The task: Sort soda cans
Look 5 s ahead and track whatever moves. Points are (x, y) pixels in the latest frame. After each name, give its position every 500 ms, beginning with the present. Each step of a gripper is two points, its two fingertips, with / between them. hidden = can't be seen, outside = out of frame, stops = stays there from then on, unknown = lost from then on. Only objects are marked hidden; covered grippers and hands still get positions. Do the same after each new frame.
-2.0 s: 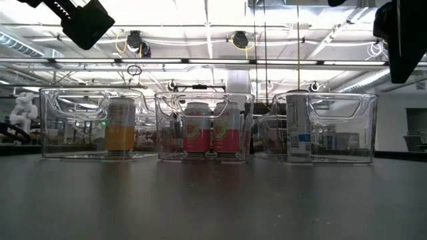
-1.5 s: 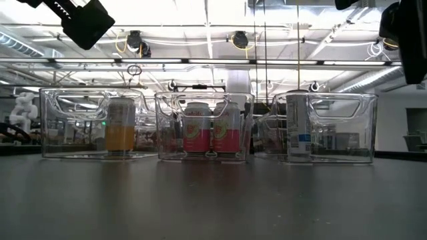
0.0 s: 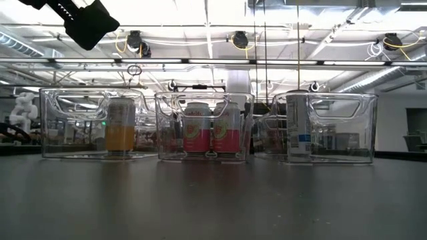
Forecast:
orange and white soda can: hidden hidden hidden hidden hidden hidden (357, 9) (185, 8) (172, 48) (160, 89) (156, 105)
robot's left gripper: (113, 14)/outside (115, 15)/outside (116, 12)/outside (117, 10)/outside (117, 9)/outside outside outside outside outside outside (63, 12)/outside
robot's right gripper: outside outside outside outside outside outside outside outside/(201, 9) (144, 29)/(161, 47) (150, 72)/(167, 84) (156, 89)/(173, 96)

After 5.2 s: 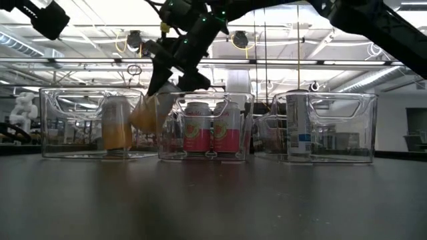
orange and white soda can: (155, 109) (155, 118) (155, 122) (155, 124) stops
robot's left gripper: (63, 13)/outside (66, 26)/outside (67, 37)/outside (66, 36)/outside (66, 36)/outside (67, 34)/outside (67, 34)/outside (67, 34)/outside (67, 34)/outside (72, 35)/outside (71, 36)/outside
robot's right gripper: (151, 93)/(168, 101) (150, 106)/(168, 113) (149, 109)/(168, 115) (148, 109)/(167, 114) (143, 107)/(160, 109) (145, 96)/(162, 99) (176, 42)/(193, 56) outside outside outside outside

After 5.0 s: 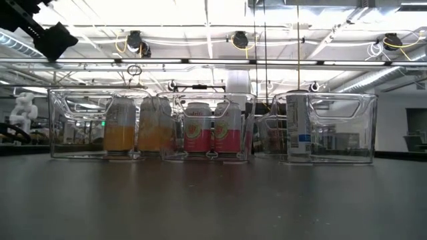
robot's left gripper: (71, 36)/outside (71, 36)/outside (72, 33)/outside (75, 35)/outside (82, 40)/outside (82, 40)/outside (82, 40)/outside (82, 40)/outside (81, 44)/(47, 3) (80, 50)/(47, 13) (85, 55)/(58, 28)

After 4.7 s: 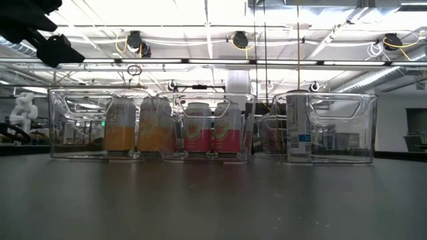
slim silver and blue can: hidden (316, 37) (296, 67) (272, 106) (266, 121) (265, 125) stops
clear plastic bin: (316, 128) (316, 128) (314, 128) (312, 128) (304, 128) (301, 129) stops
robot's left gripper: (80, 55)/(48, 21) (85, 55)/(58, 29) (87, 56)/(64, 33) (87, 56)/(64, 33) (85, 56)/(58, 30) (84, 57)/(58, 29) (84, 57)/(57, 29) (84, 57)/(57, 29) (84, 56)/(58, 27) (86, 51)/(60, 21) (85, 52)/(59, 22)
robot's right gripper: outside outside/(345, 8) (282, 63)/(295, 65) (263, 98)/(274, 97) (263, 111)/(274, 110) (256, 112)/(270, 112) (255, 111)/(270, 112) (252, 85)/(267, 87) (251, 30)/(262, 38) outside/(268, 0) (299, 16)/(299, 16)

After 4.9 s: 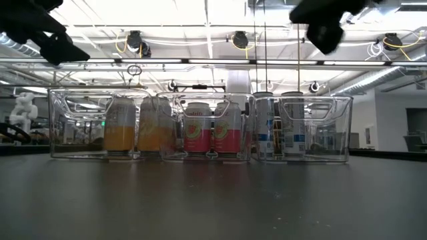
robot's left gripper: (85, 53)/(59, 24) (86, 50)/(60, 19) (86, 50)/(60, 19) (87, 46)/(61, 13) (85, 43)/(55, 6) (85, 43)/(55, 6) (85, 43)/(55, 6) (85, 43)/(55, 6) (89, 44)/(63, 13) (99, 29)/outside (106, 31)/(80, 1)
robot's right gripper: (286, 18)/(286, 18) (326, 51)/(326, 51) (325, 68)/(325, 68) (331, 73)/(331, 73) (333, 58)/(333, 58) (330, 64)/(330, 64) (327, 66)/(327, 66) stops

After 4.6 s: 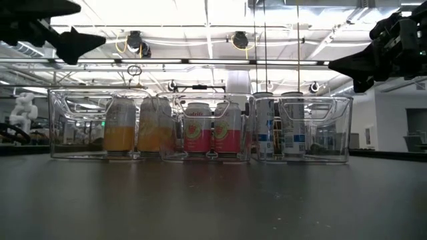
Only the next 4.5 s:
robot's left gripper: (101, 33)/outside (105, 31)/(78, 2) (110, 38)/(85, 11) (114, 66)/(96, 46) stops

